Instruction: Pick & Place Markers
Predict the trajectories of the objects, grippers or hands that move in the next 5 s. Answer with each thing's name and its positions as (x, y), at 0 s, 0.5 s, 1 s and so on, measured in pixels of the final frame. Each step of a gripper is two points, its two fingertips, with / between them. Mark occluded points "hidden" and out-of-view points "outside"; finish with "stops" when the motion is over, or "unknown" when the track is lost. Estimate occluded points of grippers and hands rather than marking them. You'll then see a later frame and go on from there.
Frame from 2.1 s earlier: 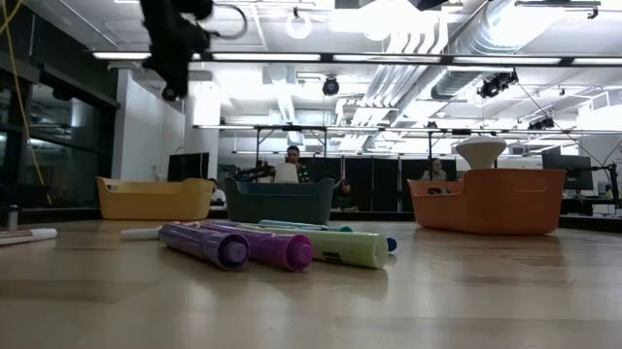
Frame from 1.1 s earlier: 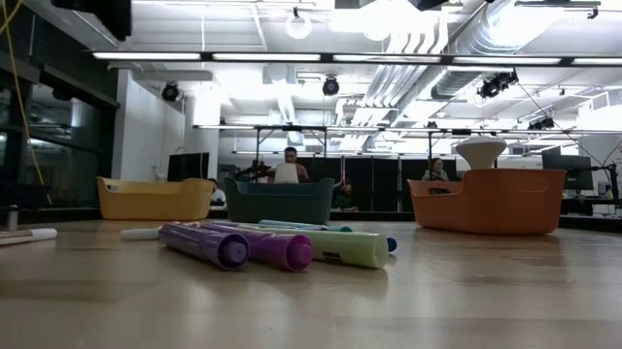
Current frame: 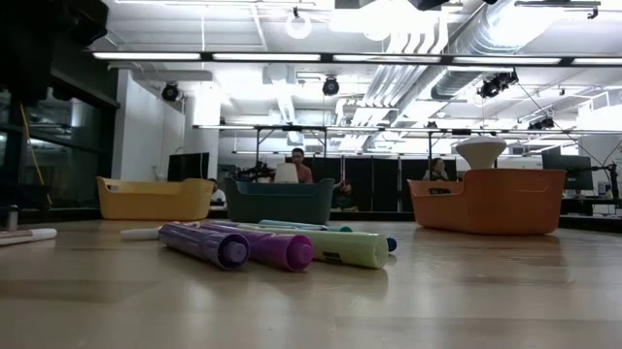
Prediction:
brown and white marker: (6, 238) (6, 238) (6, 238) (6, 238) (6, 238) (28, 239) (35, 239) (30, 238) (39, 197) (102, 126) (167, 117)
robot's left gripper: (32, 104)/(41, 100) outside/(23, 131) outside/(15, 179) outside/(35, 219) outside/(18, 266) outside outside outside (13, 207)/(15, 207) (118, 124)/(121, 123) (185, 116)/(187, 114)
robot's right gripper: (407, 4)/(418, 25) (408, 3)/(419, 25) (404, 11)/(415, 32) stops

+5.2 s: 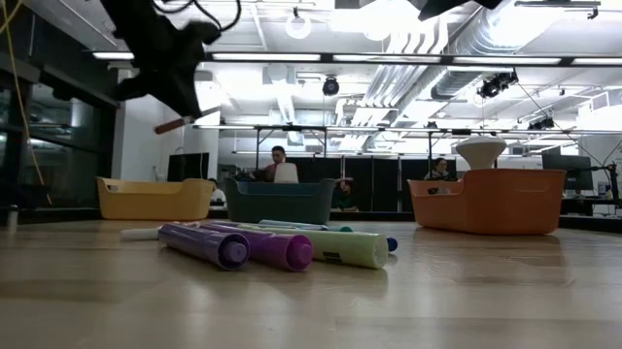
brown and white marker: (188, 120) (183, 136) (179, 127) (175, 128) (169, 154) (166, 176) (163, 186) (163, 187) hidden hidden hidden
robot's left gripper: (196, 122)/(198, 121) (190, 137)/(192, 136) (191, 120)/(192, 120) (179, 127)/(179, 128) (178, 157)/(177, 157) (168, 179)/(168, 179) (168, 188)/(167, 188) (169, 189)/(168, 189) (171, 188)/(166, 189) (180, 163)/(180, 165) (188, 132)/(188, 132)

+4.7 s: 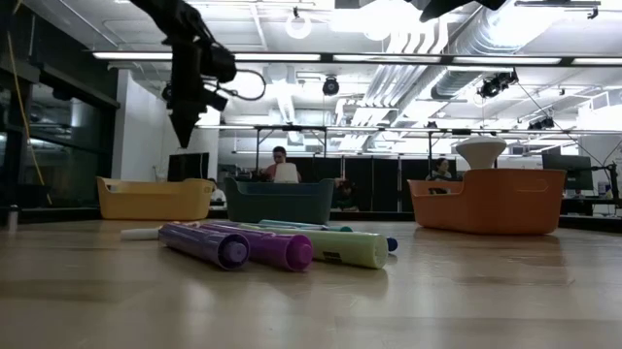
robot's left gripper: (186, 147)/(187, 148) (196, 108)/(196, 108) (184, 55)/(184, 55) (154, 72)/(154, 72) (161, 147)/(161, 147) (178, 196)/(207, 192) (191, 197)/(221, 192) (178, 224)/(208, 223) (168, 241)/(196, 242) (181, 243)/(187, 243) (186, 238)/(189, 239)

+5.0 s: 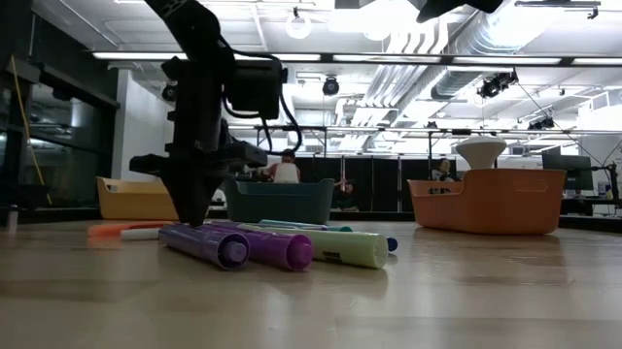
red and white marker: (191, 226) (206, 202) (156, 159) (144, 141) (146, 133) (170, 142) hidden hidden hidden hidden hidden
robot's left gripper: (186, 238)/(189, 239) (219, 205)/(221, 205) (180, 168)/(181, 167) (149, 134)/(149, 134) (160, 135)/(160, 136) (180, 144)/(180, 145) (168, 171)/(168, 171) (172, 197)/(171, 197) (174, 204)/(172, 205) (167, 201)/(165, 203) (165, 183)/(164, 184)

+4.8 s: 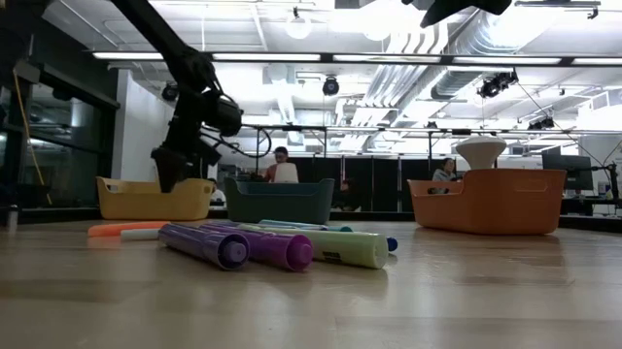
orange highlighter: (132, 229) (132, 229) (132, 229) (132, 229) (132, 229) (132, 229) (132, 229) (134, 229) (135, 229) (135, 229) (147, 219)
robot's left gripper: (167, 192)/(166, 193) (156, 169)/(157, 170) (160, 137)/(162, 135) (175, 120)/(176, 117) (135, 177)/(139, 175) (126, 197)/(142, 195) (120, 235)/(136, 238) (113, 251)/(123, 257) (124, 255)/(125, 256) (122, 255)/(123, 256) (135, 234)/(136, 235)
robot's right gripper: (403, 23)/(418, 44) (403, 23)/(417, 43) (405, 22)/(417, 42) (414, 14)/(417, 36) (411, 3)/(412, 28) (407, 1)/(409, 26) stops

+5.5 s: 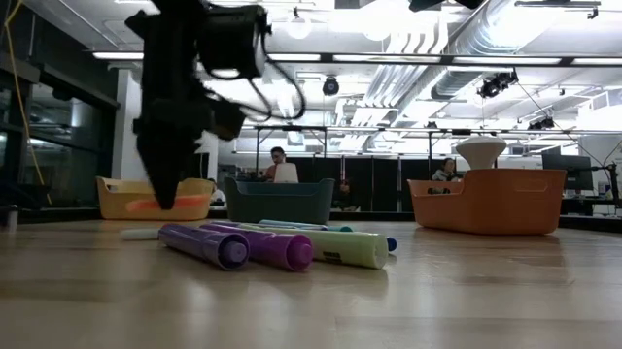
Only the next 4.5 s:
orange highlighter: (167, 204) (245, 145) (266, 141) (264, 169) (259, 191) hidden hidden hidden hidden hidden
robot's left gripper: (168, 208)/(168, 208) (246, 149)/(248, 148) (266, 139)/(267, 138) (256, 180)/(256, 180) (258, 198)/(258, 199) (255, 197)/(253, 200) (242, 185)/(242, 186) (227, 154)/(227, 150) (221, 137)/(220, 131) (178, 192)/(179, 186)

